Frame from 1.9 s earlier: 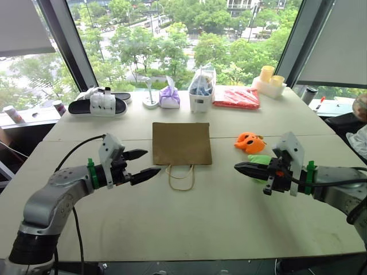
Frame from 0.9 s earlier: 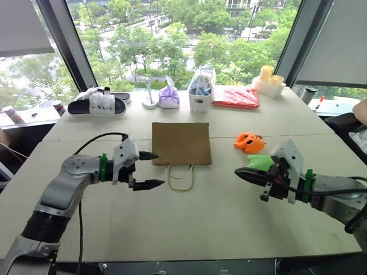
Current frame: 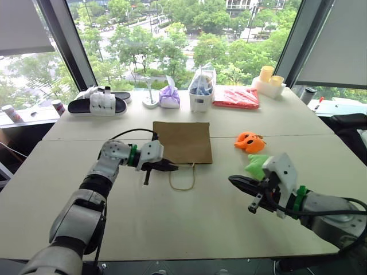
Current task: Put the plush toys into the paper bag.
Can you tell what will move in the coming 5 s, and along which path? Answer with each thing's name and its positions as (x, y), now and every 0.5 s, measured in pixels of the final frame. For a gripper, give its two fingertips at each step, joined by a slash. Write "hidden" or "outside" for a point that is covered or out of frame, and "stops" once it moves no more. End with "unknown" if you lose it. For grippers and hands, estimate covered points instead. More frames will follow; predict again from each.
brown paper bag: (183, 143) (188, 146) (183, 151) (175, 144) (178, 155) (182, 158) stops
green plush toy: (260, 168) (256, 166) (256, 166) (253, 165) (254, 165) (256, 165) (259, 162) (243, 138) (198, 156) (183, 158) (182, 162)
orange pumpkin plush toy: (250, 143) (244, 141) (244, 141) (241, 140) (242, 140) stops
left gripper: (178, 167)/(178, 168) (196, 138)/(196, 140) (197, 122)/(197, 124) (181, 84)/(181, 86) (194, 114)/(194, 116) (197, 125)/(197, 126) (196, 125)/(196, 127) (196, 125)/(196, 127) (195, 117)/(195, 119) (194, 112)/(194, 113) (191, 111)/(191, 113)
right gripper: (228, 179)/(229, 176) (201, 170)/(202, 167) (180, 156)/(182, 154) (177, 162)/(178, 160) (194, 155)/(196, 153) (231, 163)/(245, 151) (250, 165)/(258, 155) (233, 143)/(241, 137) (193, 159)/(199, 153) (184, 155)/(192, 145) (221, 141)/(238, 123)

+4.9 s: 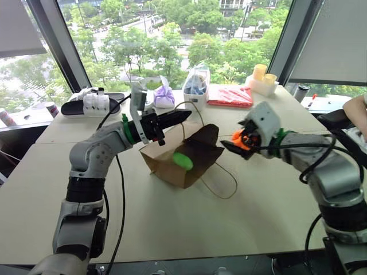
brown paper bag: (181, 156) (181, 156) (180, 156) (180, 155) (179, 154) (178, 154) (179, 153) (179, 151) (181, 148) (186, 144) (192, 140)
orange pumpkin plush toy: (245, 141) (243, 139) (241, 137) (223, 141) (193, 148) (184, 152) (183, 152) (182, 150) (184, 147) (191, 143) (198, 139)
left gripper: (192, 111)/(192, 113) (191, 112)/(191, 113) (190, 112)/(190, 114) (190, 111)/(190, 113) (189, 108)/(189, 110) (187, 106)/(187, 108) (184, 105)/(184, 107) (182, 103)/(182, 105) (179, 105)/(179, 107) (172, 112)/(173, 114) (164, 118)/(166, 120)
right gripper: (220, 142)/(237, 123) (226, 141)/(239, 127) (232, 141)/(240, 131) (219, 146)/(224, 138) (186, 151)/(194, 143) (198, 152)/(212, 139) (218, 173)/(237, 158) (221, 177)/(230, 170) (224, 156)/(227, 154) (222, 140)/(225, 138) (220, 123)/(222, 121)

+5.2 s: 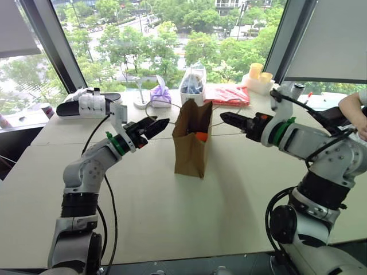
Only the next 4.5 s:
brown paper bag: (192, 139) (194, 139) (193, 140) (194, 143) (196, 145) (200, 147) (214, 136) (208, 164) stops
left gripper: (157, 117)/(170, 119) (159, 134)/(171, 144) (172, 143)/(185, 158) (186, 141)/(202, 157) (190, 144)/(201, 154) (192, 148)/(193, 150) (189, 133)/(190, 135) (183, 156)/(185, 158) (174, 160)/(175, 178) (147, 146)/(148, 171)
right gripper: (220, 116)/(223, 113) (226, 140)/(238, 135) (219, 152)/(229, 147) (201, 146)/(204, 143) (196, 145)/(199, 143) (197, 146)/(199, 144) (262, 148)/(264, 146) (278, 152)/(279, 151) (259, 154)/(261, 152) (263, 164)/(264, 162)

